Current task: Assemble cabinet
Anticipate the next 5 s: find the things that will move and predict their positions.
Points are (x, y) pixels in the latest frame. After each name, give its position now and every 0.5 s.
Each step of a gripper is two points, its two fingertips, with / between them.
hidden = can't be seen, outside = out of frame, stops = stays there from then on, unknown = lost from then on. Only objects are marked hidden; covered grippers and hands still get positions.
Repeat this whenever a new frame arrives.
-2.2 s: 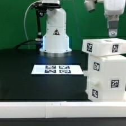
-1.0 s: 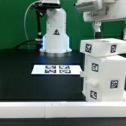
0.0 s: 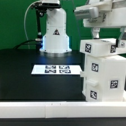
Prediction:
white cabinet top with tags: (105, 47) (106, 47) (109, 47) (112, 47) (113, 48) (112, 48) (112, 48) (111, 48) (111, 48) (113, 48) (113, 49)
white cabinet body with doors: (105, 78) (106, 78) (108, 78) (110, 78) (110, 79) (108, 79) (108, 79) (108, 79) stops
gripper: (118, 46)/(97, 44) (113, 46)/(102, 45) (111, 47)/(106, 45) (112, 46)/(118, 46) (104, 47)/(119, 46) (102, 46)/(121, 46) (99, 46)/(122, 46) (100, 45)/(121, 46) (104, 45)/(119, 46) (111, 44)/(119, 46) (115, 44)/(113, 48)

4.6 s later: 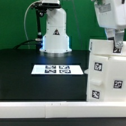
white cabinet top with tags: (113, 48) (113, 49) (111, 49) (111, 49) (111, 49) (111, 49) (111, 49) (111, 49) (111, 49) (111, 49) (110, 49)
white cabinet body with doors: (109, 78) (109, 79) (107, 79) (107, 79) (107, 79) (107, 79) (107, 79) (107, 79) (107, 79) (107, 79) (105, 79)
gripper: (112, 44)/(118, 47) (115, 45)/(113, 48) (116, 44)/(114, 48) (114, 30)/outside (106, 33)/outside (105, 35)/outside (110, 37)/outside (114, 41)/(123, 37) (116, 49)/(119, 44) (110, 50)/(116, 46) (108, 49)/(118, 46)

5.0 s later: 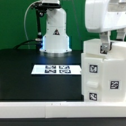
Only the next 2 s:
gripper: (108, 49)/(118, 46) (104, 49)/(123, 47) (100, 48)/(123, 47) (98, 48)/(123, 48) (96, 43)/outside

